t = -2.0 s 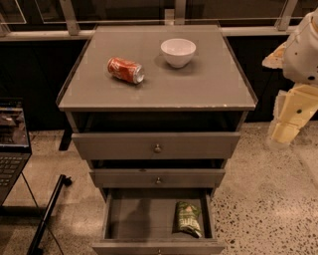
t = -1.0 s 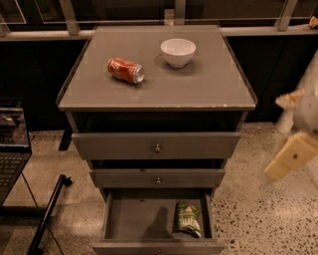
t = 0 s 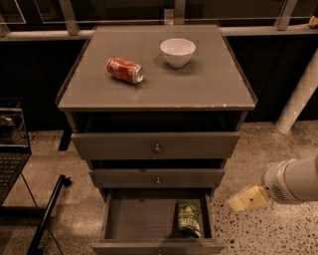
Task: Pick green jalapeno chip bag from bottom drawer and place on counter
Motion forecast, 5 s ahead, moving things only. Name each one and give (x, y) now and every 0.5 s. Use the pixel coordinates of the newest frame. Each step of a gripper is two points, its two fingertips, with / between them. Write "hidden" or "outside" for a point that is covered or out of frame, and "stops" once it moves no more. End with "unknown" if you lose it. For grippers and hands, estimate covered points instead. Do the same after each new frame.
robot gripper with yellow fingers: (228, 206)/(253, 182) (225, 208)/(245, 191) (222, 210)/(237, 199) (219, 211)/(229, 206) (215, 213)/(223, 210) (211, 215)/(217, 214) (212, 218)/(216, 217) (210, 219)/(214, 216) (208, 219)/(212, 217) (208, 220)/(211, 219) (204, 221)/(208, 220)

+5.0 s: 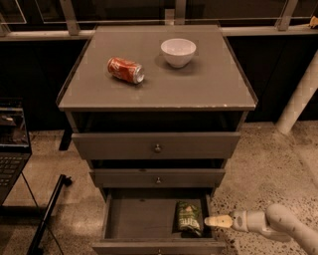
robot gripper with yellow fingers: (204, 221)/(208, 220) (200, 220)/(204, 220) (194, 217)/(198, 218) (192, 217)/(196, 218) (189, 217)/(193, 219) (184, 222)/(190, 222) (179, 227)/(186, 225) (178, 228)/(185, 226) (178, 228)/(185, 226) (183, 228)/(185, 225) (185, 228)/(186, 225)

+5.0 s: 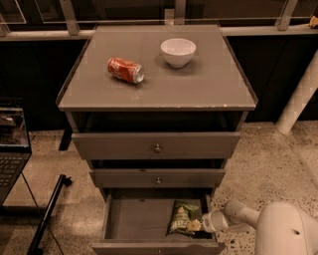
green jalapeno chip bag: (184, 218) (185, 218) (188, 221) (192, 224) (192, 227) (192, 227) (190, 228) (186, 222) (184, 217) (182, 212) (183, 204)
robot gripper with yellow fingers: (185, 228)/(186, 225) (185, 227)/(186, 225) (189, 229)/(190, 227) (194, 232)/(195, 229) (196, 234)/(197, 231) (197, 233)/(198, 230) (195, 233)/(196, 230) (192, 230)/(193, 226) (189, 226)/(191, 222) (188, 222)/(190, 217) (189, 216)/(191, 211)

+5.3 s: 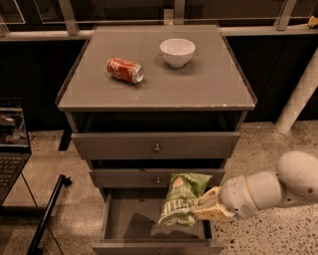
green jalapeno chip bag: (184, 199) (179, 174) (174, 148) (171, 133) (170, 112) (167, 88) (167, 73) (174, 67) (181, 66) (188, 68) (195, 70)
robot gripper with yellow fingers: (190, 212)/(192, 206) (187, 187)/(189, 181) (183, 162)/(187, 153) (179, 150)/(184, 140) (178, 127)/(183, 117) (176, 100)/(181, 91) (174, 82)/(178, 74) (180, 76)/(184, 69) (186, 75)/(189, 68) (192, 75)/(195, 70) (198, 76)/(200, 71)

